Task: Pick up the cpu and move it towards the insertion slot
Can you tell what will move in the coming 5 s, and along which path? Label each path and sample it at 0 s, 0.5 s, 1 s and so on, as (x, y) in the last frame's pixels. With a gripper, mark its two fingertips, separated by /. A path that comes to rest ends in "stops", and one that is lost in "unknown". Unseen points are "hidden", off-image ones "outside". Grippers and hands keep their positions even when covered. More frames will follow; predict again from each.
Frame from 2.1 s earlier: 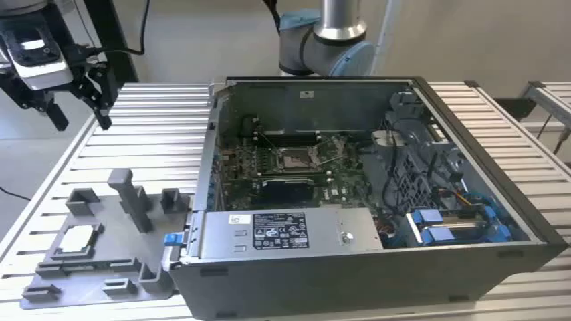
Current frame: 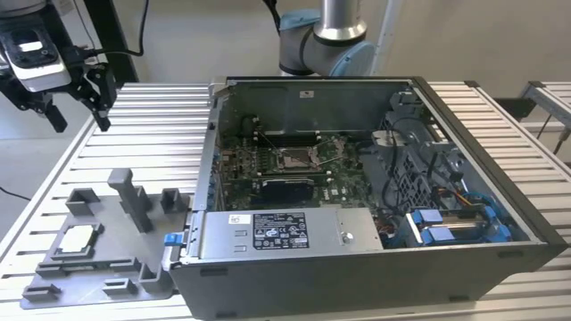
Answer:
gripper: (109, 122)/(49, 122) (109, 122)/(49, 122) (108, 122)/(47, 122) (103, 127)/(41, 127) (97, 137)/(33, 137) (60, 152)/(60, 152) (49, 161)/(49, 161) (36, 164)/(36, 164) (35, 165)/(35, 165) (35, 165)/(35, 165) (64, 159)/outside

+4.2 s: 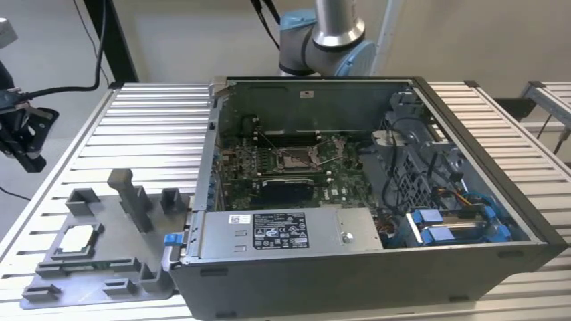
gripper: (35, 165)/(35, 165) (59, 160)/(2, 160) (64, 159)/outside (64, 159)/outside (64, 159)/outside (65, 160)/outside (66, 163)/outside (68, 166)/(2, 167) (70, 169)/(4, 170) (71, 171)/(6, 172) (73, 174)/(8, 175)

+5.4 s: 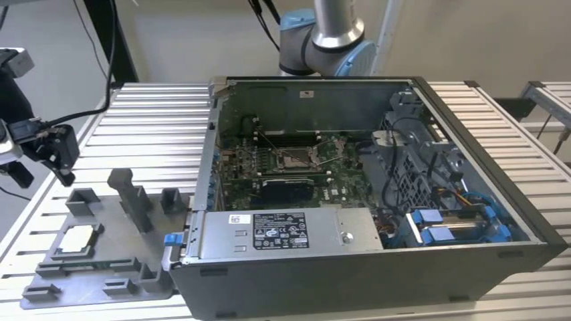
gripper: (74, 176)/(10, 177) (75, 178)/(12, 179) (75, 178)/(12, 179) (76, 178)/(12, 179) (76, 180)/(14, 181) (78, 182)/(15, 183) (79, 183)/(17, 185) (80, 185)/(18, 187) (81, 187)/(20, 189) (82, 190)/(22, 191) (84, 193)/(24, 194)

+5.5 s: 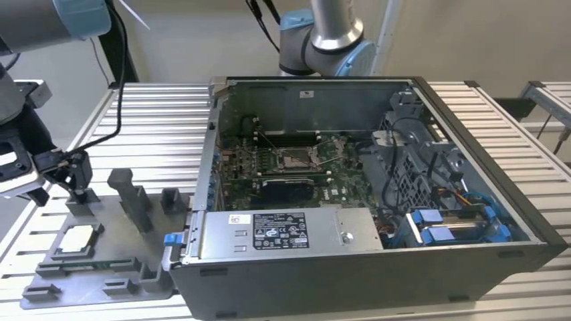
gripper: (86, 195)/(26, 197) (87, 197)/(28, 199) (88, 201)/(28, 203) (87, 206)/(28, 208) (87, 211)/(28, 213) (87, 215)/(28, 218) (88, 220)/(29, 222) (89, 223)/(30, 225) (90, 225)/(32, 228) (91, 228)/(33, 230) (93, 230)/(36, 233)

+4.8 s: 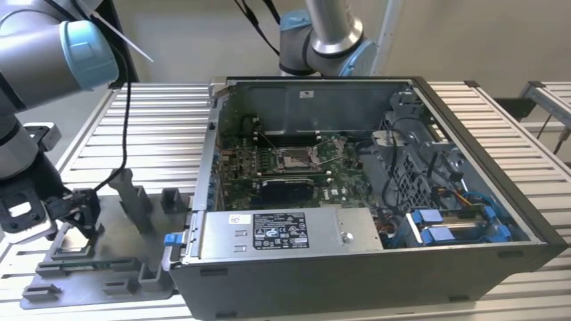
silver square CPU: (77, 238) (77, 238) (77, 238) (77, 238) (77, 238) (77, 238) (77, 238) (77, 238) (76, 238) (72, 234) (65, 228)
gripper: (92, 229)/(35, 232) (93, 231)/(36, 234) (94, 233)/(37, 235) (94, 234)/(38, 236) (95, 235)/(39, 237) (95, 235)/(39, 238) (95, 235)/(39, 238) (71, 240)/(71, 240) (71, 240)/(71, 240) (69, 238)/(69, 238) (63, 232)/(63, 232)

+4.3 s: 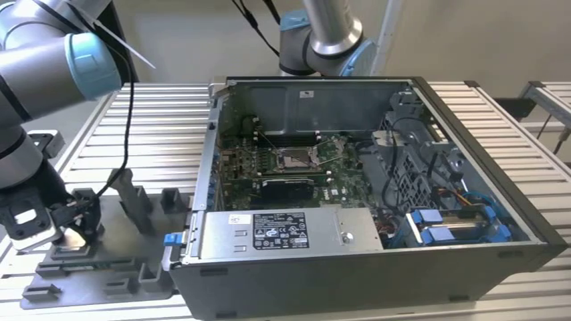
silver square CPU: (75, 237) (68, 230) (61, 224) (54, 217) (45, 208) (36, 199) (28, 190) (20, 179) (11, 168) (3, 157) hidden
gripper: (70, 240)/(70, 240) (66, 234)/(66, 234) (59, 227)/(59, 227) (53, 219)/(53, 219) (46, 211)/(46, 211) (38, 201)/(38, 201) (31, 191)/(31, 191) (22, 180)/(22, 180) (12, 169)/(12, 169) (2, 156)/(2, 156) outside

